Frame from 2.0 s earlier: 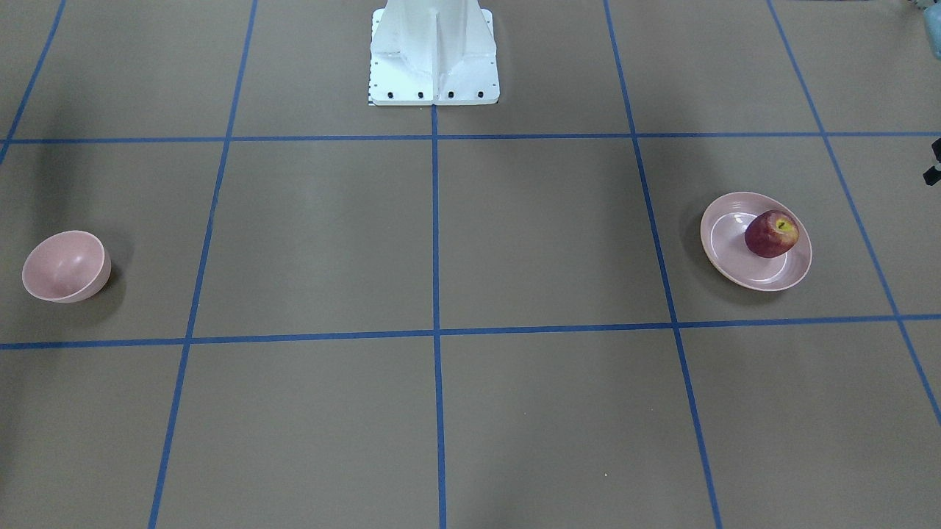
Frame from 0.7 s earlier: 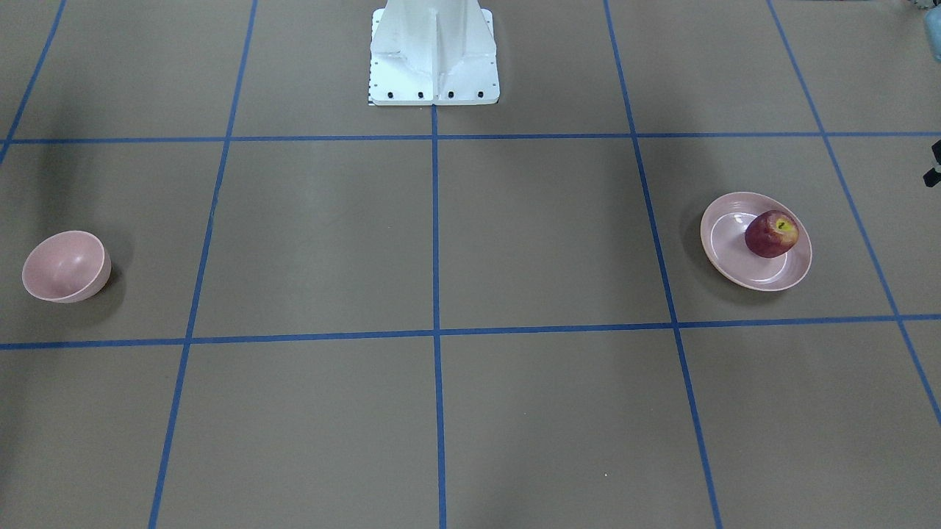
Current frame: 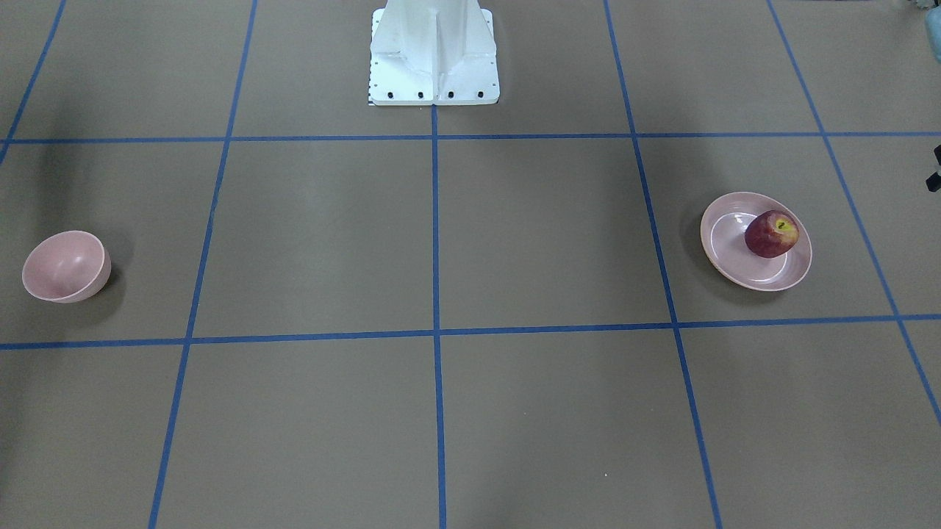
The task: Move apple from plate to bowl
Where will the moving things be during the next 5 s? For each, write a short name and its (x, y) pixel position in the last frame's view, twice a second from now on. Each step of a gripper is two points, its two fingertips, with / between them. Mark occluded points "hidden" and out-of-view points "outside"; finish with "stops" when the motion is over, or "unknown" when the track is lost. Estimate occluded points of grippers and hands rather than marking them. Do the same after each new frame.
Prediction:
pink bowl: (66, 266) (66, 266) (66, 266) (66, 266) (66, 266) (66, 266) (66, 266) (71, 264) (87, 262) (172, 263) (259, 264)
robot's left gripper: outside/(931, 189) outside/(936, 189) outside/(935, 189) outside/(934, 190) outside/(934, 191) outside/(933, 191) outside/(933, 192) outside/(932, 192) outside/(931, 191) outside/(923, 194) (860, 229)/(809, 221)
robot's right gripper: outside outside outside outside outside (29, 248)/outside (54, 269)/outside (48, 284)/(25, 291) (47, 283)/(44, 284) (119, 284)/(116, 285) (232, 281)/(229, 282)

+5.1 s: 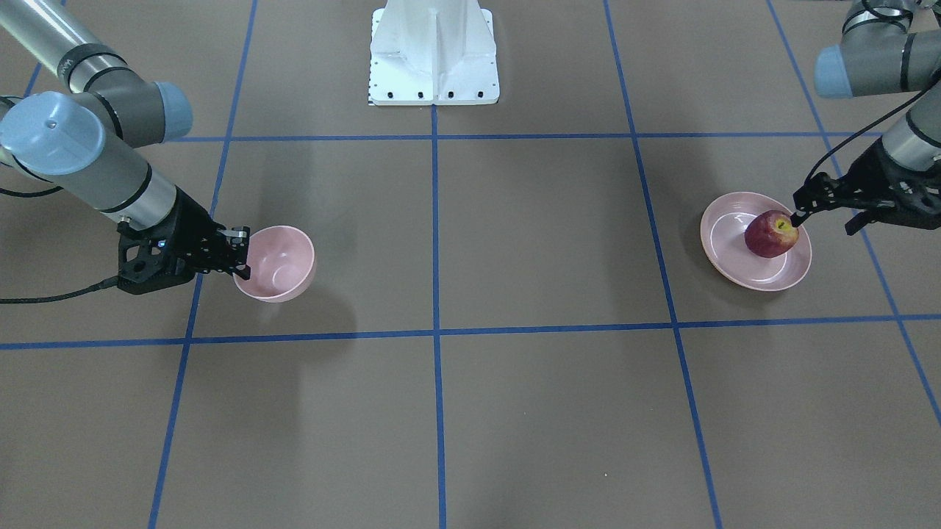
pink bowl: (273, 263) (313, 260) (356, 256) (401, 254) (415, 256) (429, 257) stops
red apple: (772, 234) (772, 234) (771, 234) (763, 236) (730, 247) (697, 258) (631, 258) (547, 253) (463, 248) (427, 249) (427, 255)
robot's left gripper: (849, 231)/(798, 223) (809, 234)/(760, 228) (797, 235)/(750, 230) (784, 241)/(740, 236) (775, 243)/(735, 238) (731, 261)/(688, 259) (637, 249)/(592, 253) (548, 233)/(502, 237) (470, 235)/(424, 242) (448, 254)/(403, 261) (450, 255)/(406, 262)
robot's right gripper: (243, 280)/(241, 281) (296, 274)/(294, 275) (326, 270)/(324, 270) (375, 269)/(373, 269) (397, 272)/(395, 272) (405, 271)/(403, 271) (409, 270)/(398, 271) (368, 262)/(318, 268) (258, 262)/(204, 271) (199, 262)/(144, 271) (193, 263)/(137, 272)

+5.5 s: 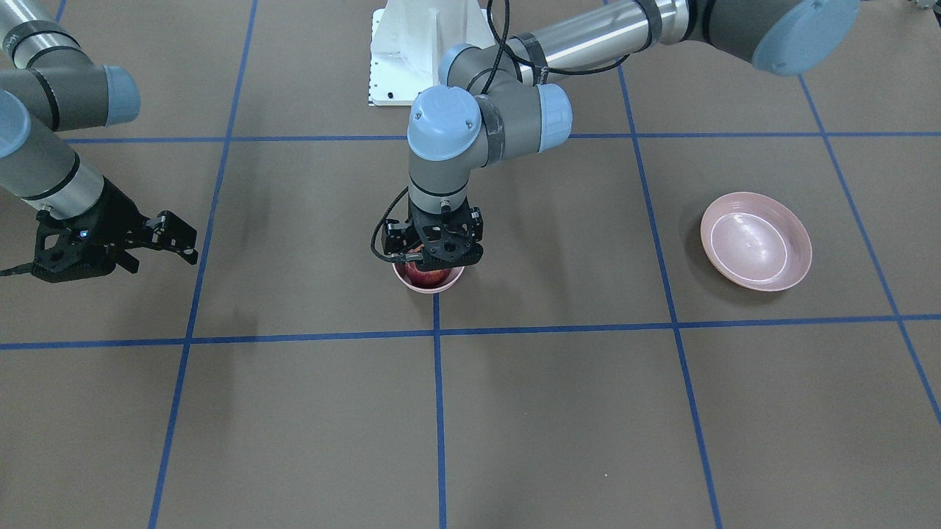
robot's left gripper: (456, 251)/(404, 258) (535, 238)/(483, 240) (758, 213)/(698, 204) (933, 222)/(869, 206) outside/(907, 205) outside/(908, 206) outside/(907, 206) outside/(906, 205) outside/(900, 201) stops
robot's right gripper: (192, 264)/(137, 273) (168, 269)/(112, 277) (25, 279)/outside outside outside outside outside outside outside stops

